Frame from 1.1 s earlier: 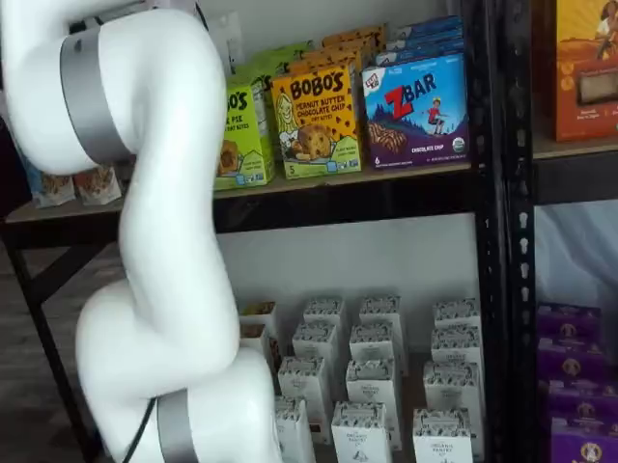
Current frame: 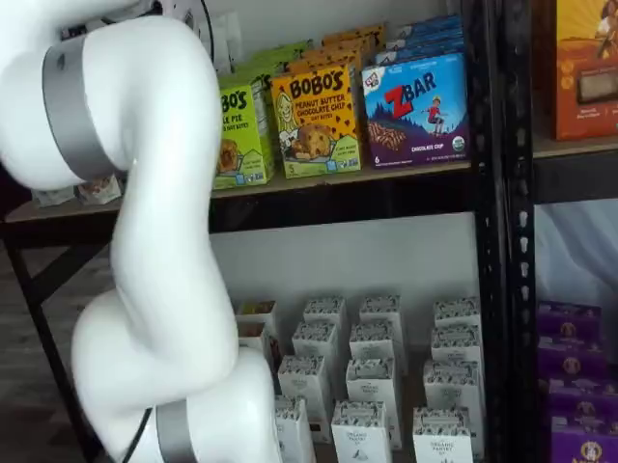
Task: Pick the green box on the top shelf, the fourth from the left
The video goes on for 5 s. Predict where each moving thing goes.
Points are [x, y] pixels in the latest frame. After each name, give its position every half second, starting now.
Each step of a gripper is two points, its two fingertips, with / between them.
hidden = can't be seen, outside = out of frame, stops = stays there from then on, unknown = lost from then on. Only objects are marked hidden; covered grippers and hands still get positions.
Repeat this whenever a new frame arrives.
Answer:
robot gripper: [133, 107]/[210, 97] [138, 107]/[213, 97] [145, 99]/[218, 89] [152, 93]/[224, 83] [160, 88]/[231, 78] [168, 90]/[236, 81] [175, 95]/[240, 85] [179, 108]/[245, 98] [181, 123]/[251, 113] [181, 131]/[255, 121] [182, 133]/[257, 123]

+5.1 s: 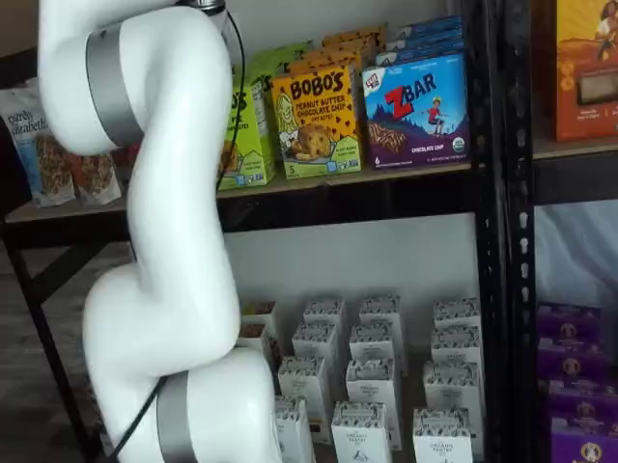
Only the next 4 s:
green Bobo's apple pie box: [231, 136] [231, 136] [231, 135] [230, 134] [226, 134] [223, 134] [213, 143] [204, 152] [196, 159]
robot gripper: [182, 133]/[257, 123] [188, 132]/[258, 123] [188, 131]/[258, 123] [187, 130]/[257, 122] [184, 130]/[254, 122] [181, 130]/[251, 122] [169, 139]/[243, 130] [156, 147]/[235, 138] [147, 154]/[228, 145]

